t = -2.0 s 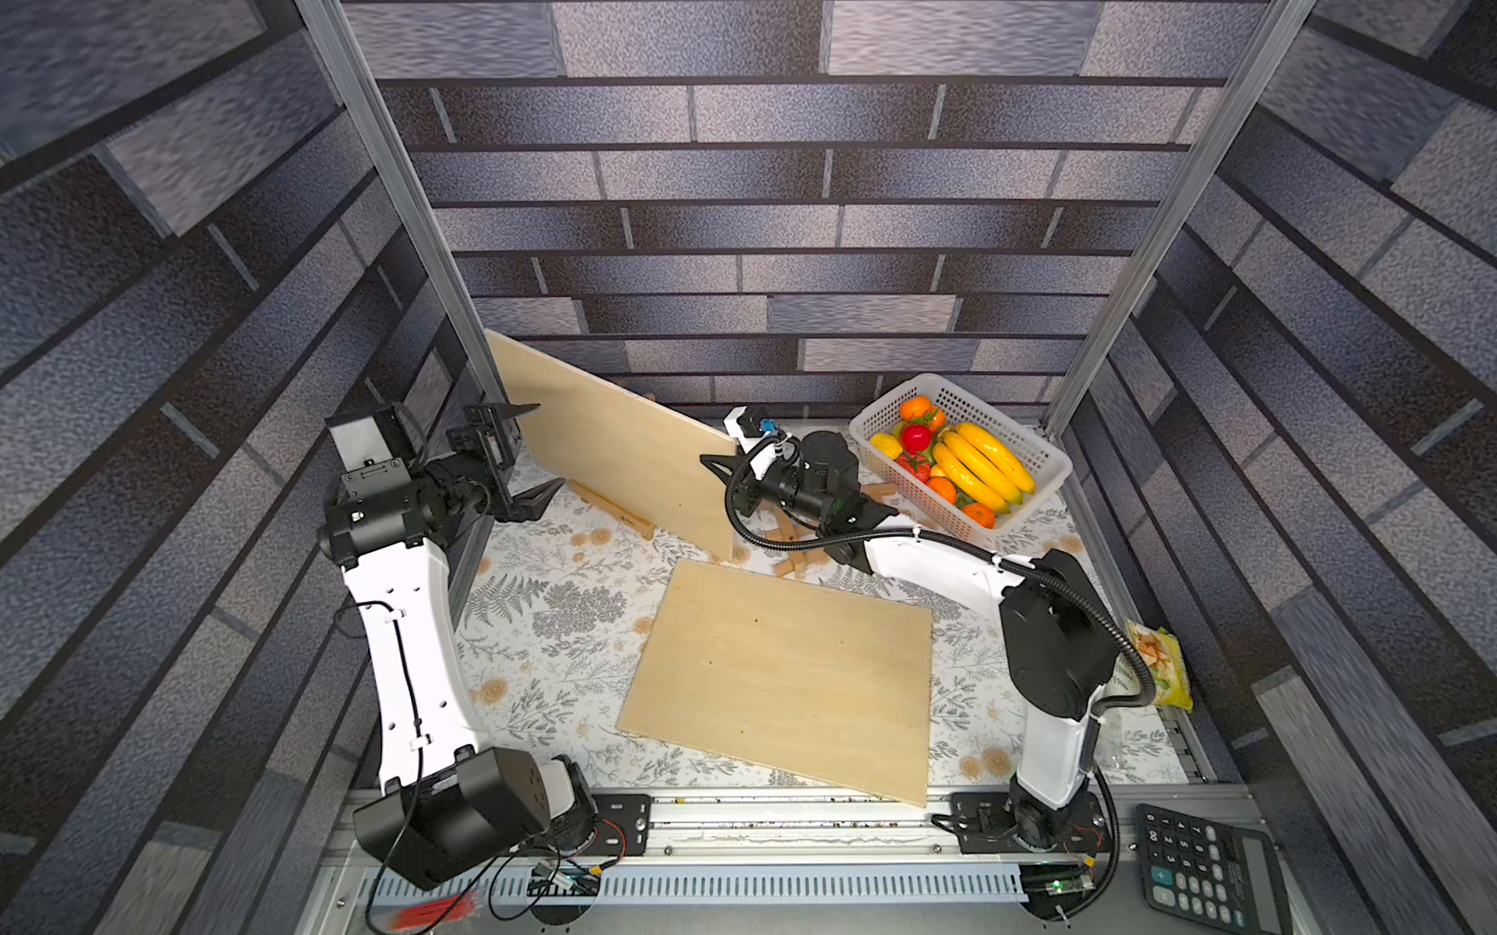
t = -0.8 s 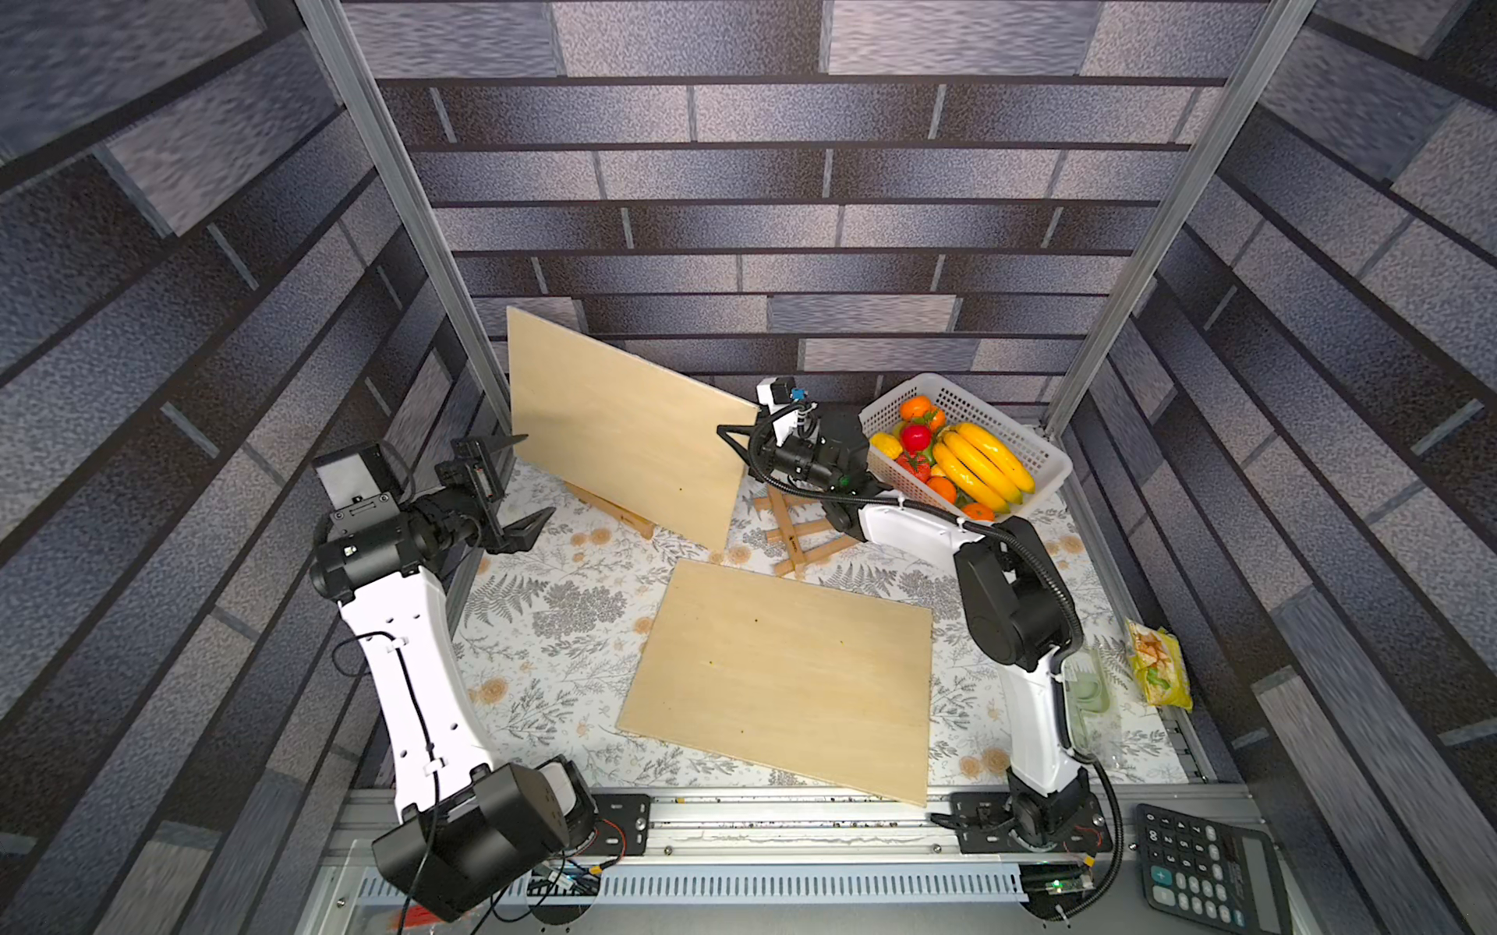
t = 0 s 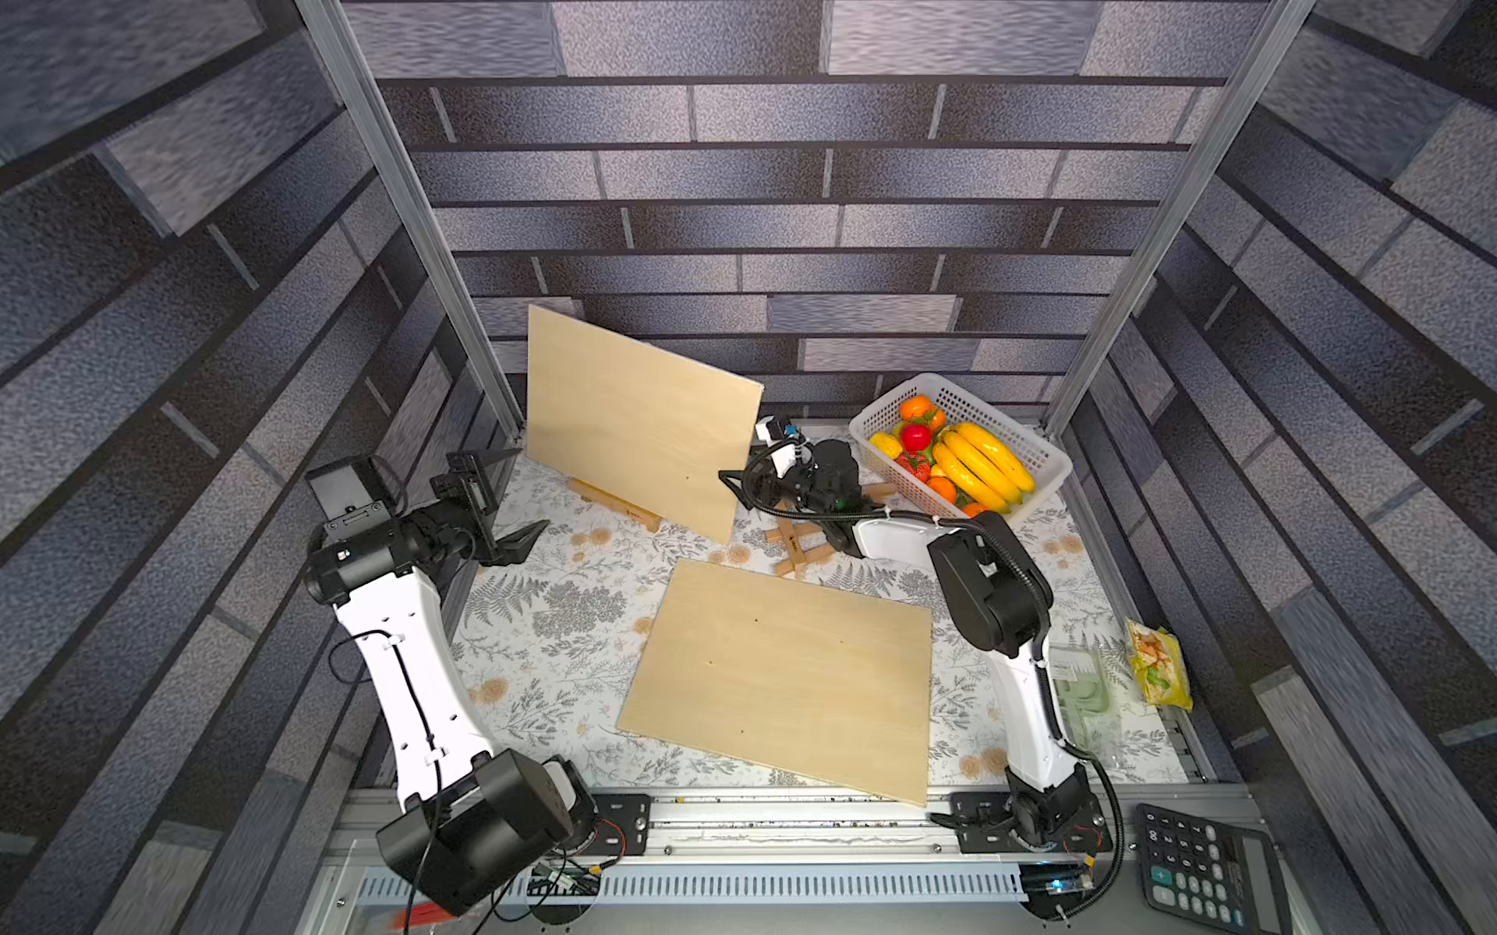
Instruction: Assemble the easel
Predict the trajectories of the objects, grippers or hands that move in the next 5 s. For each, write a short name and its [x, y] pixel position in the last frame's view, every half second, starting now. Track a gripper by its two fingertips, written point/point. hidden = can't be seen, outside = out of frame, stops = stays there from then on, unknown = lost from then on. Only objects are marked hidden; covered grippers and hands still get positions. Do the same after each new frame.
robot's left gripper: [544, 520]/[519, 452] [547, 520]/[525, 453] [609, 534]/[614, 469] [644, 589]/[696, 556] [624, 600]/[683, 579] [599, 612]/[657, 584] [595, 616]/[653, 586] [611, 604]/[669, 578] [600, 607]/[657, 576] stops
robot's right gripper: [722, 471]/[748, 448] [757, 481]/[790, 457] [821, 442]/[864, 439] [866, 529]/[907, 555] [847, 536]/[878, 563] [838, 538]/[862, 558] [850, 546]/[851, 547] [854, 529]/[873, 543] [846, 535]/[867, 552] [846, 537]/[860, 550] [853, 536]/[859, 541]

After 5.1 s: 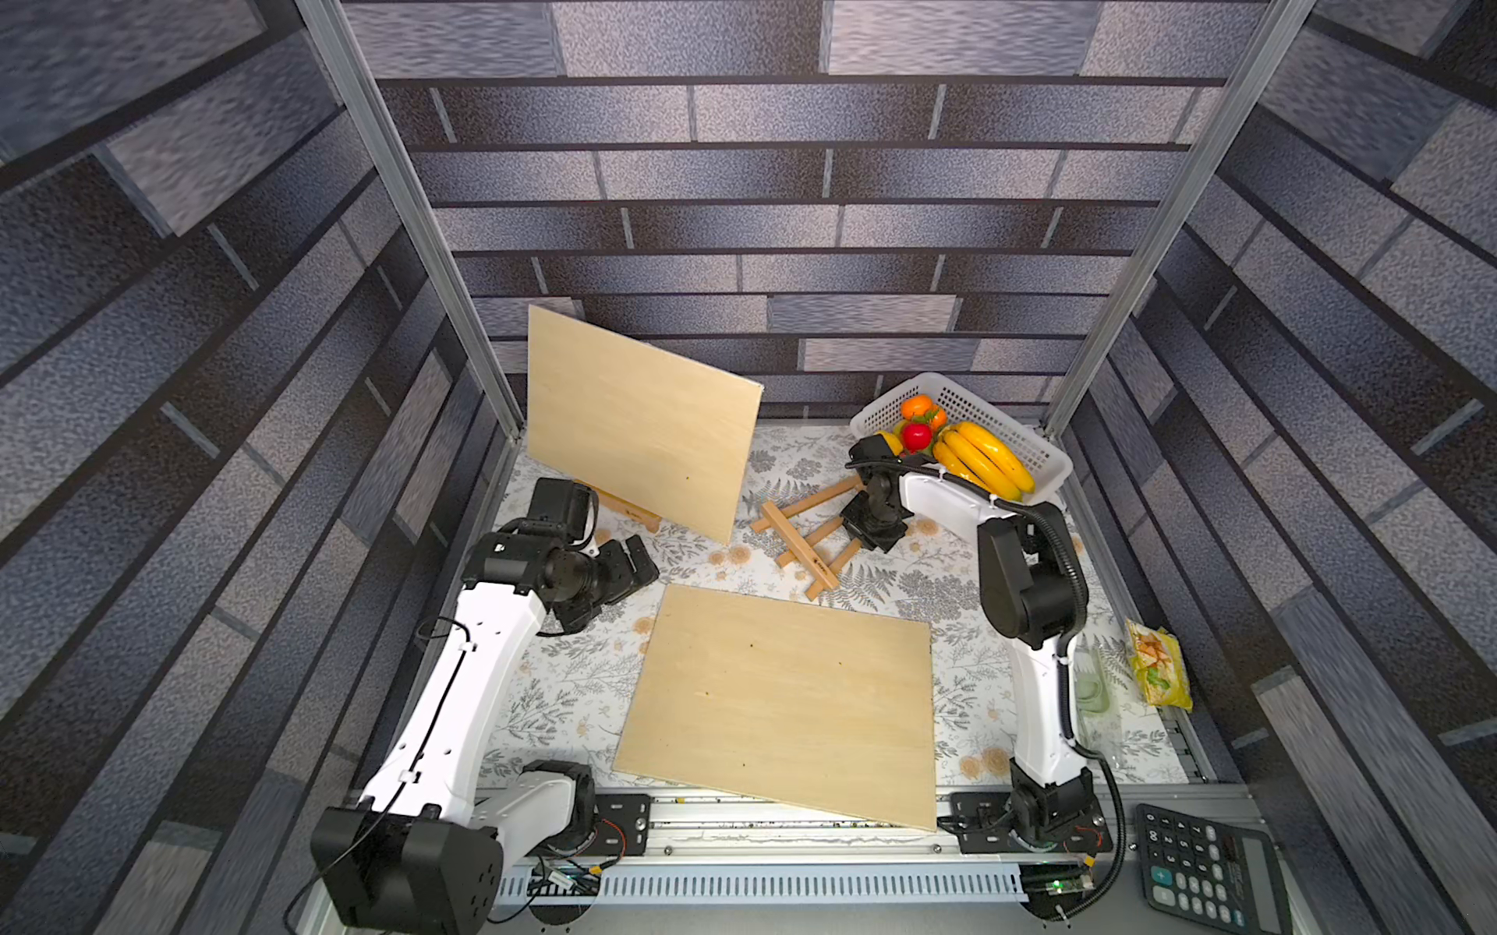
small wooden easel: [828, 528] [850, 507] [875, 494] [863, 475] [843, 478] [833, 505] [836, 516] [840, 524] stops
robot's left gripper: [601, 608]/[656, 573] [637, 582]/[685, 543] [731, 543]/[771, 497] [739, 539]/[778, 491] [681, 545]/[714, 491] [668, 559]/[701, 504] [676, 563]/[711, 509] [678, 564]/[713, 512] [673, 565]/[709, 514] [684, 559]/[724, 513] [751, 522]/[801, 492]
robot's right gripper: [856, 537]/[863, 542] [893, 502]/[901, 507] [917, 499]/[928, 502] [902, 473]/[913, 474] [865, 454]/[876, 453] [857, 496]/[867, 493] [867, 505]/[876, 503] [869, 513]/[878, 510] [861, 537]/[898, 526] [882, 515]/[926, 517] [917, 481]/[956, 519]

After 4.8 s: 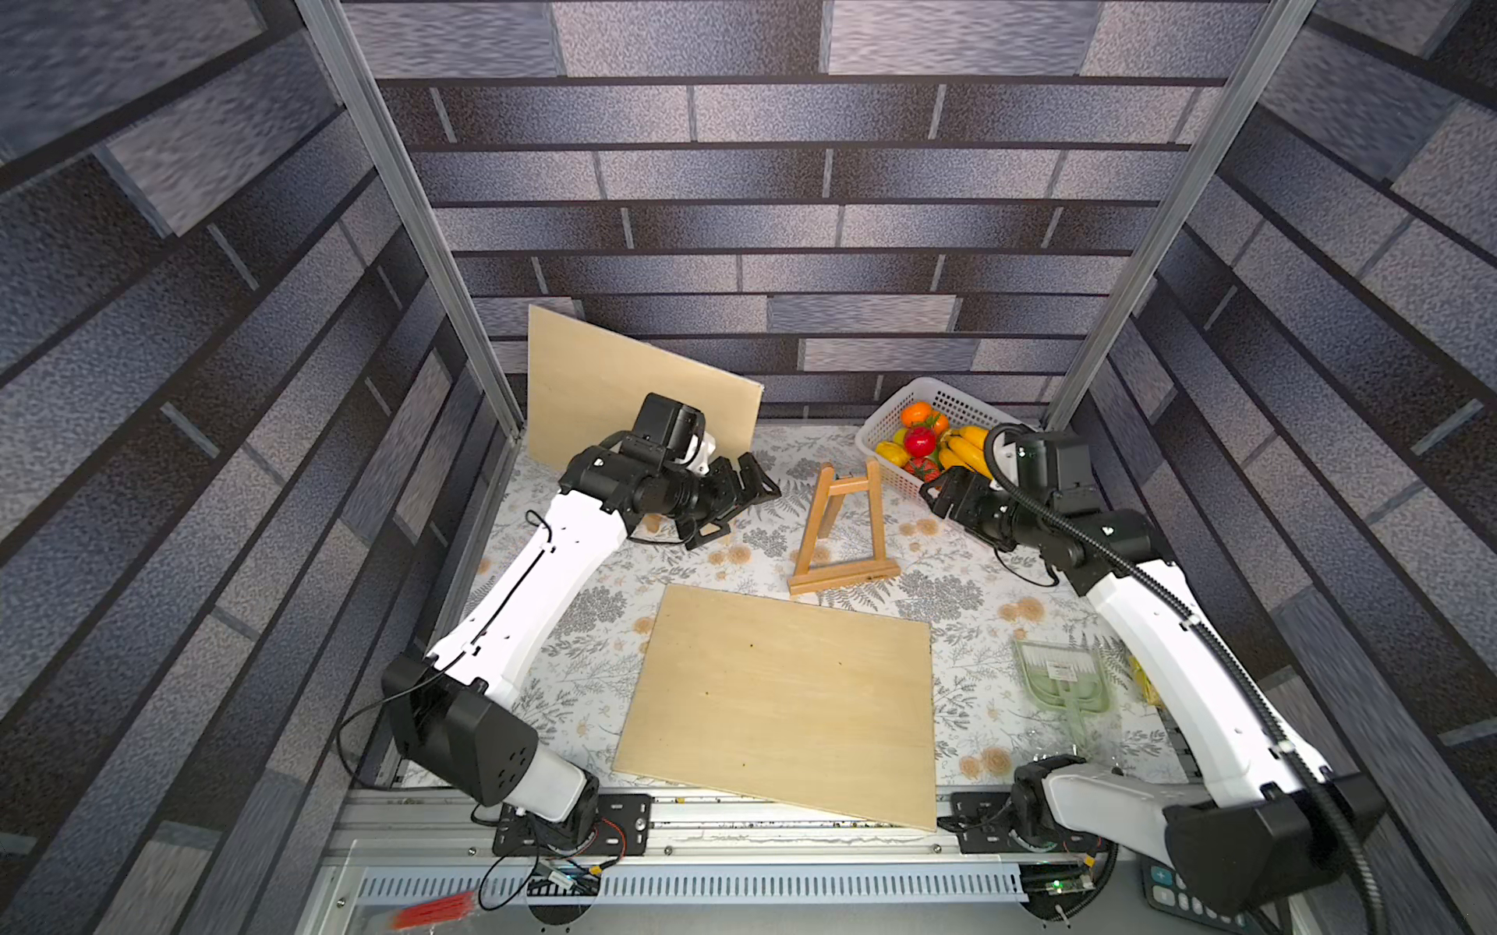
white basket of fruit: [966, 458] [966, 458] [966, 458] [967, 458] [968, 458] [968, 458] [968, 456] [975, 453] [994, 451] stops
robot's left gripper: [729, 528]/[777, 493] [787, 486]/[841, 463] [807, 466]/[866, 454] [797, 482]/[857, 473] [798, 488]/[856, 479] [792, 484]/[850, 474] [791, 485]/[847, 472] [781, 476]/[836, 461] [768, 457]/[822, 438] stops
robot's right gripper: [921, 490]/[959, 513] [900, 444]/[926, 489] [872, 444]/[892, 495] [834, 473]/[854, 522] [811, 459]/[824, 509] [810, 475]/[822, 525] [806, 463]/[812, 514] [807, 441]/[807, 491] [822, 416]/[819, 464] [818, 442]/[825, 491] [788, 440]/[793, 490]

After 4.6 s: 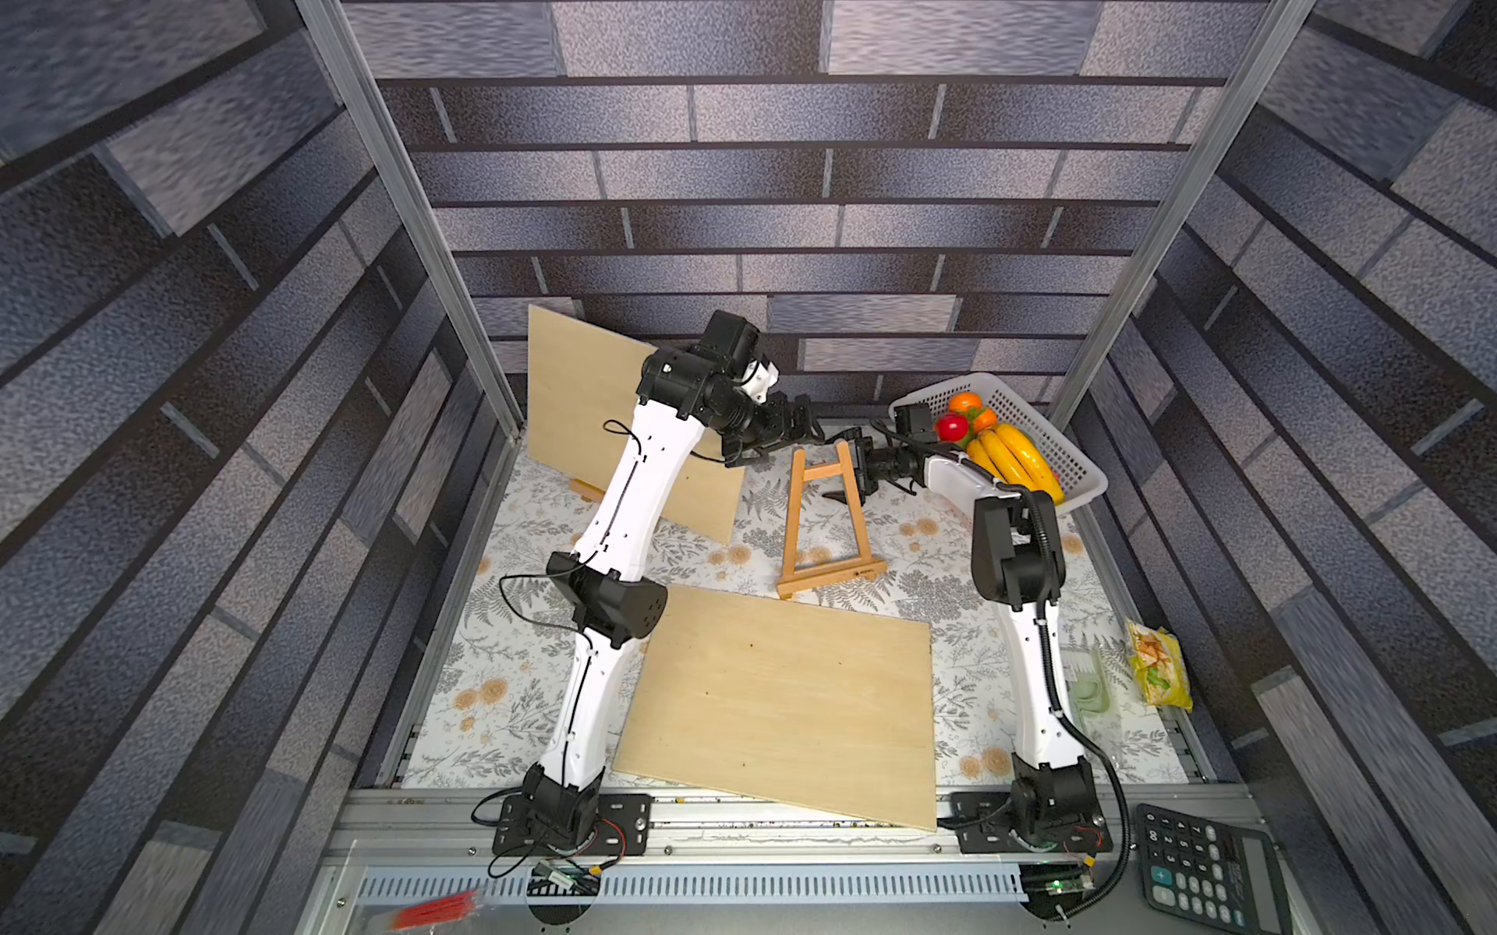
small wooden easel: [828, 524] [823, 512] [819, 500] [819, 479] stops
robot's left gripper: [768, 457]/[822, 439] [764, 458]/[818, 440] [758, 458]/[812, 439] [756, 453]/[808, 433] [756, 454]/[809, 434] [752, 454]/[806, 436] [748, 449]/[803, 432] [736, 438]/[795, 424] [723, 445]/[784, 432] [712, 450]/[772, 436] [711, 452]/[772, 439]
robot's right gripper: [814, 445]/[821, 494] [788, 438]/[791, 487] [794, 424]/[791, 471] [817, 409]/[814, 455] [823, 425]/[829, 472] [855, 431]/[873, 475] [879, 426]/[908, 468] [873, 491]/[924, 512] [849, 510]/[900, 522] stops

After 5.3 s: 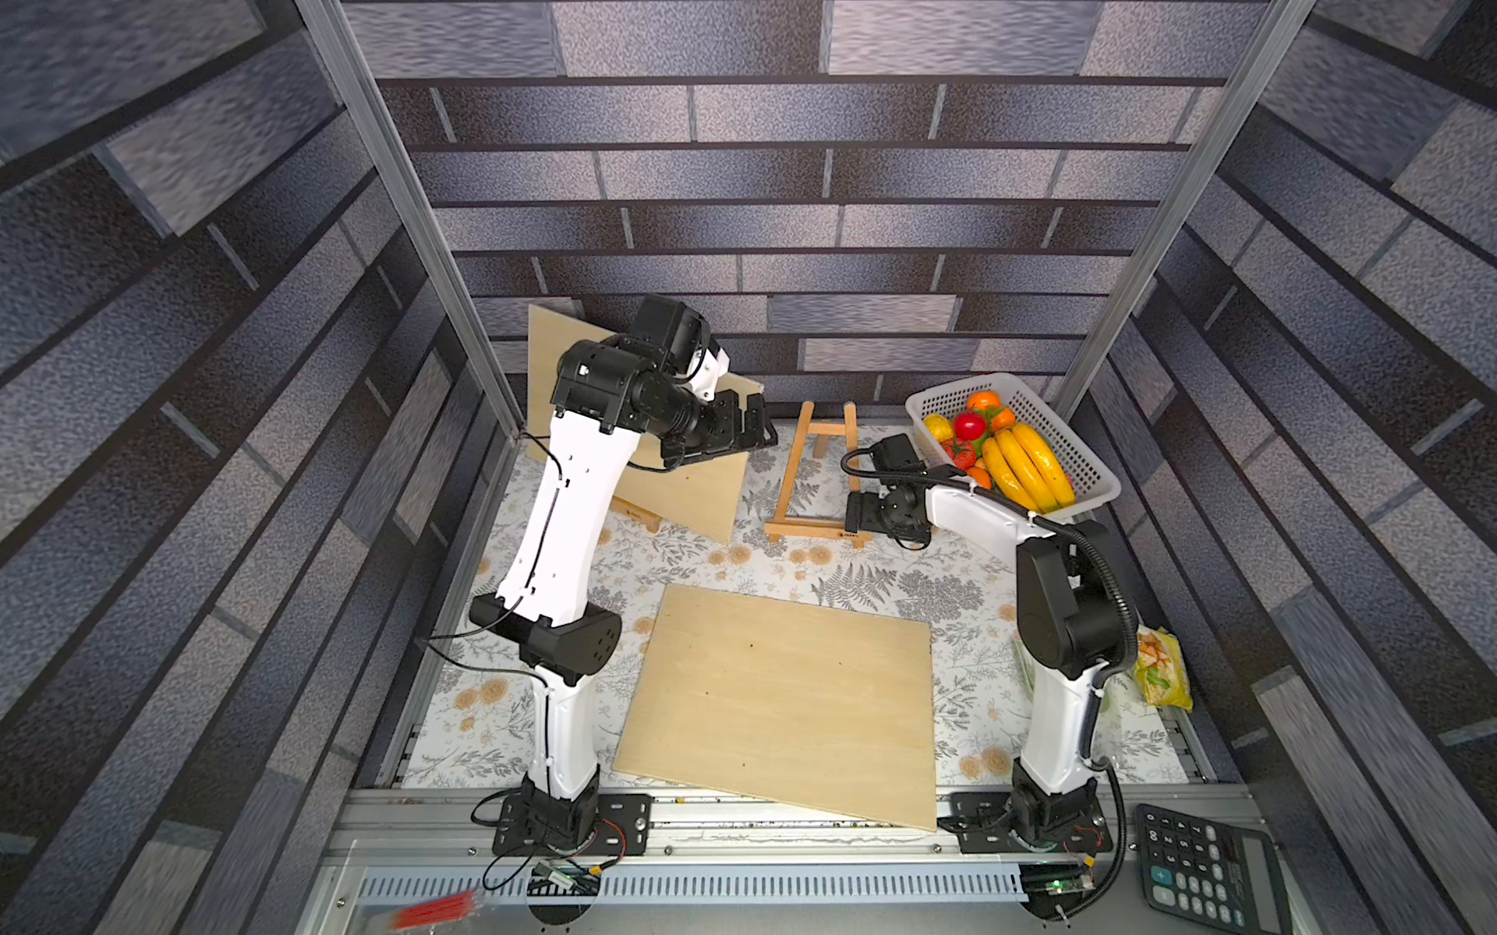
light plywood board: [786, 704] [786, 704] [786, 704] [786, 704] [786, 704] [786, 704] [782, 704] [779, 698] [768, 682] [761, 648] [831, 661]
small wooden easel: [819, 479] [868, 491] stops
robot's left gripper: [713, 453]/[775, 441] [720, 475]/[781, 463] [704, 503]/[761, 488] [624, 621]/[682, 594] [622, 662]/[679, 636] [634, 666]/[691, 656] [641, 668]/[695, 660] [640, 669]/[694, 662] [630, 658]/[683, 652] [631, 634]/[680, 626] [690, 638]/[726, 622]
robot's right gripper: [854, 522]/[905, 530] [900, 530]/[952, 543] [902, 499]/[953, 513] [915, 614]/[967, 645] [912, 713]/[965, 756] [897, 686]/[943, 726] [884, 682]/[926, 723] [890, 677]/[923, 717] [890, 651]/[910, 693] [894, 610]/[901, 655] [876, 621]/[875, 646]

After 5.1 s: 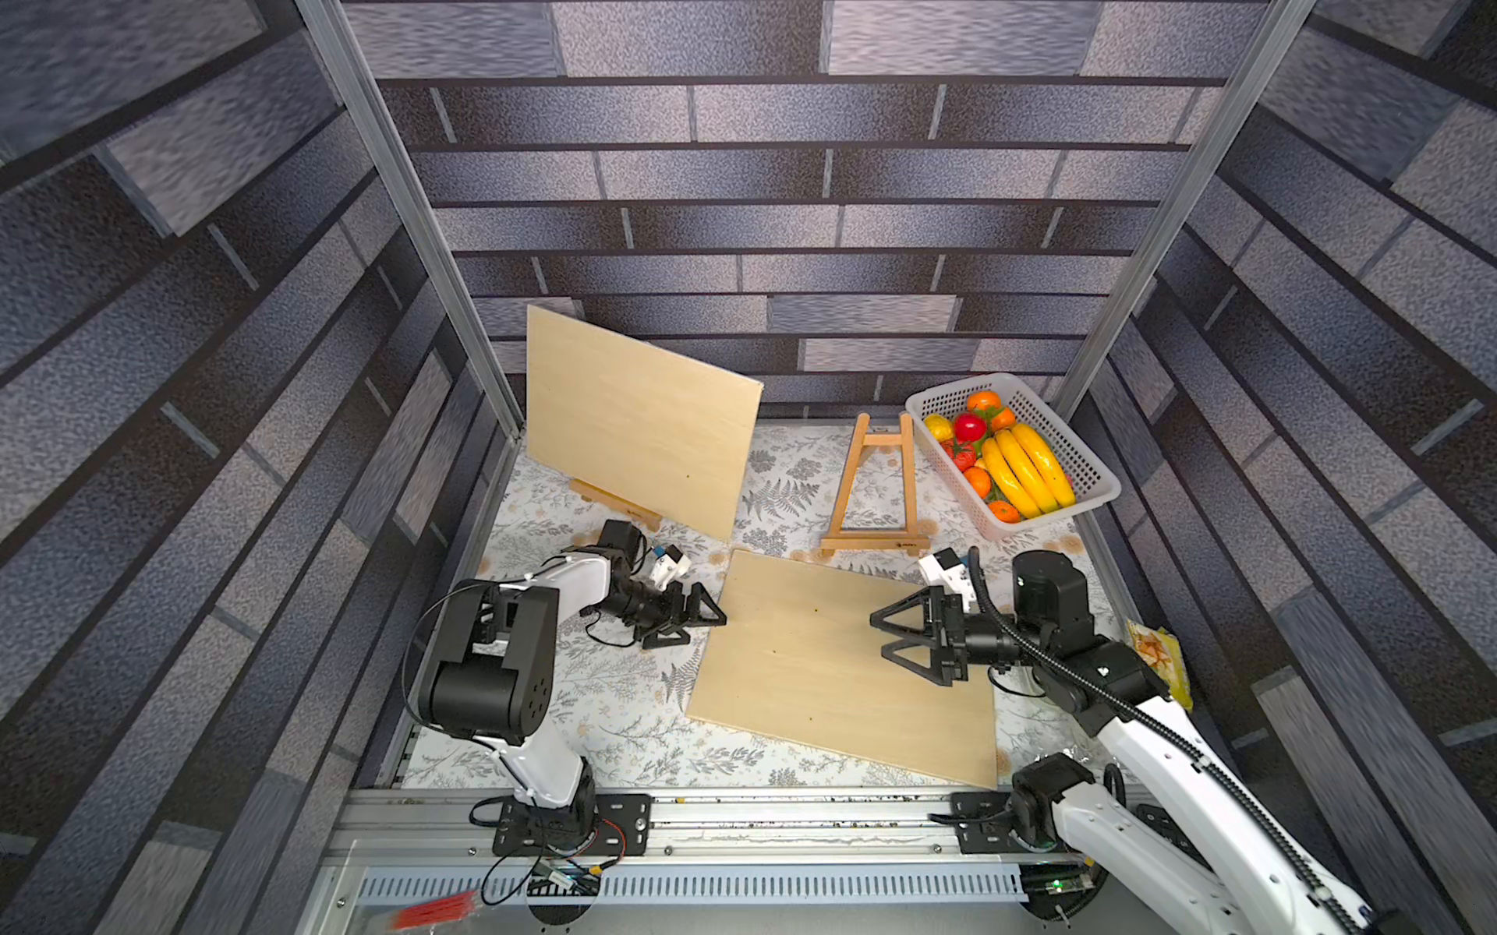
light plywood board: [849, 666] [849, 666] [849, 666] [828, 664] [821, 664] [816, 659] [802, 650] [795, 641] [805, 626] [817, 626] [829, 638]
robot's left gripper: [690, 641]/[725, 623] [692, 649]/[737, 648] [695, 648]/[742, 648] [685, 640]/[731, 638] [680, 640]/[728, 640] [679, 642]/[726, 643] [659, 641]/[708, 641] [646, 635]/[693, 628] [671, 637]/[711, 619] stops
robot's right gripper: [871, 622]/[882, 653] [937, 637]/[997, 670] [935, 664]/[992, 695] [909, 687]/[963, 721] [905, 669]/[961, 693] [899, 669]/[954, 689] [887, 644]/[937, 669] [881, 626]/[920, 661] [858, 591]/[875, 621] [884, 647]/[899, 659] [897, 654]/[906, 657]

